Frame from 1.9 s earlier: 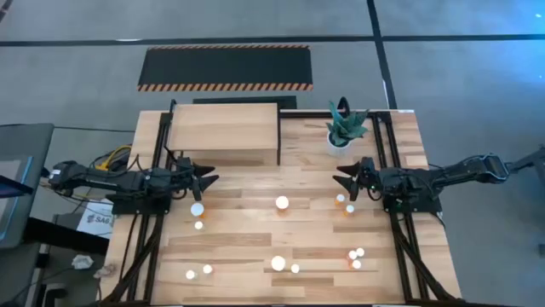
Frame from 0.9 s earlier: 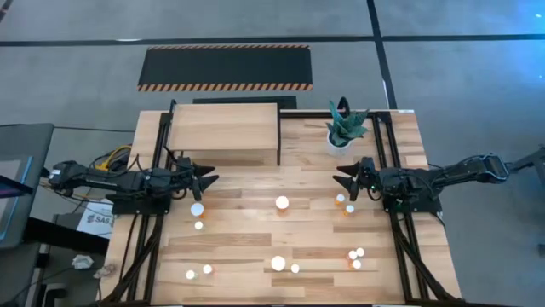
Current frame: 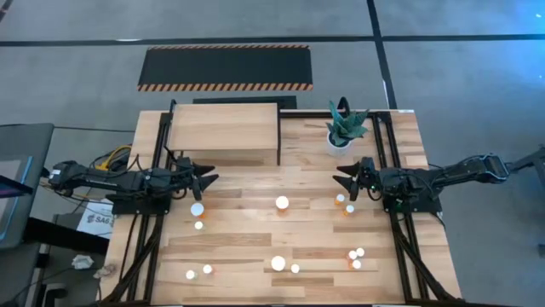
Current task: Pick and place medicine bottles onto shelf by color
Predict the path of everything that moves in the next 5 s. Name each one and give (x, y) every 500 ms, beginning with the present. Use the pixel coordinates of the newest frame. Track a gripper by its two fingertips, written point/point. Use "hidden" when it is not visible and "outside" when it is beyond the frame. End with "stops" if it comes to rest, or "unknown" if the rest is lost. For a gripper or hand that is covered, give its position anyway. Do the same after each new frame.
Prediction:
robot's left gripper: (215, 168)/(219, 175) (214, 165)/(218, 172) (213, 164)/(218, 171) (211, 161)/(217, 168) (216, 164)/(216, 171) (213, 157)/(214, 164) (222, 180)/(226, 186) (219, 202)/(227, 208) (201, 201)/(210, 207) (191, 196)/(204, 204) (194, 202)/(206, 209)

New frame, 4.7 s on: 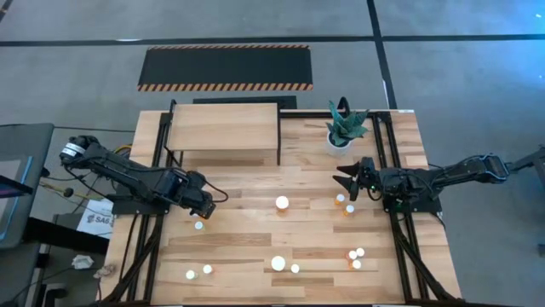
large orange medicine bottle with white cap: (198, 211) (198, 211) (198, 211) (198, 211) (198, 211) (198, 211) hidden hidden (231, 150) (223, 124) hidden
robot's left gripper: (193, 198)/(205, 206) (193, 203)/(205, 210) (195, 208)/(207, 215) (194, 206)/(206, 213) (198, 209)/(206, 213) (200, 210)/(208, 214) (211, 205)/(219, 210) (227, 178)/(234, 184) (229, 144)/(237, 147) (217, 122)/(225, 123) (202, 102)/(210, 107)

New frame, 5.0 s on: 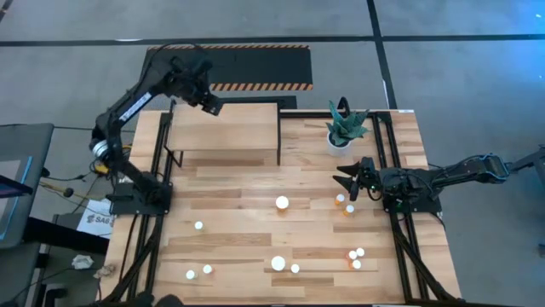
robot's left gripper: (202, 102)/(210, 107) (191, 104)/(201, 108) (189, 108)/(199, 110) (188, 109)/(197, 110) (186, 109)/(196, 110) (185, 109)/(197, 110) (181, 100)/(193, 102) (181, 102)/(193, 104) (189, 94)/(200, 98) (241, 122)/(247, 132) (266, 171)/(271, 183)

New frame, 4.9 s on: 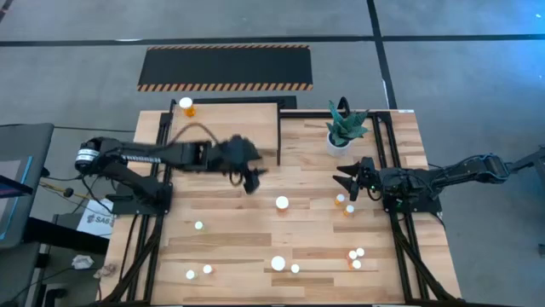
robot's left gripper: (264, 162)/(269, 173) (270, 191)/(274, 204) (277, 194)/(284, 208) (276, 191)/(284, 208) (279, 194)/(286, 211) (279, 193)/(286, 210) (280, 193)/(287, 209) (280, 194)/(287, 208) (281, 196)/(286, 207) (288, 198)/(292, 209) (295, 197)/(298, 209)

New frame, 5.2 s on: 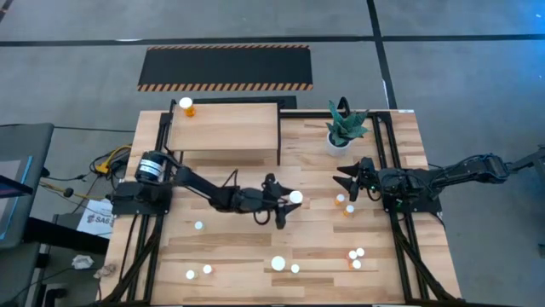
large orange medicine bottle with white cap: (295, 199) (287, 170) (255, 141) (221, 130) (197, 123) (187, 121) stops
robot's left gripper: (298, 191)/(301, 203) (287, 160)/(294, 171) (253, 134)/(262, 141) (219, 120)/(230, 125) (191, 120)/(202, 123) (181, 115)/(192, 117) stops

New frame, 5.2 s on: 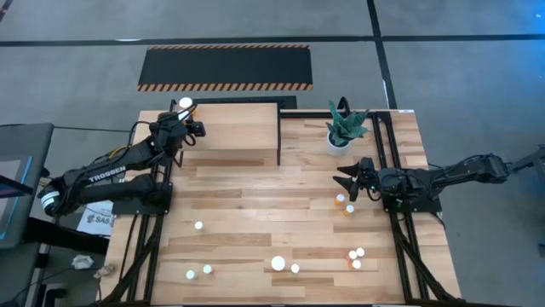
robot's left gripper: (180, 116)/(191, 115) (180, 116)/(193, 115) (176, 115)/(189, 115) (177, 115)/(191, 116) (184, 114)/(196, 118) (211, 129)/(220, 138) (239, 161)/(246, 171) (222, 206)/(232, 212) (191, 218)/(205, 221) (193, 225)/(206, 228) (195, 224)/(208, 228)

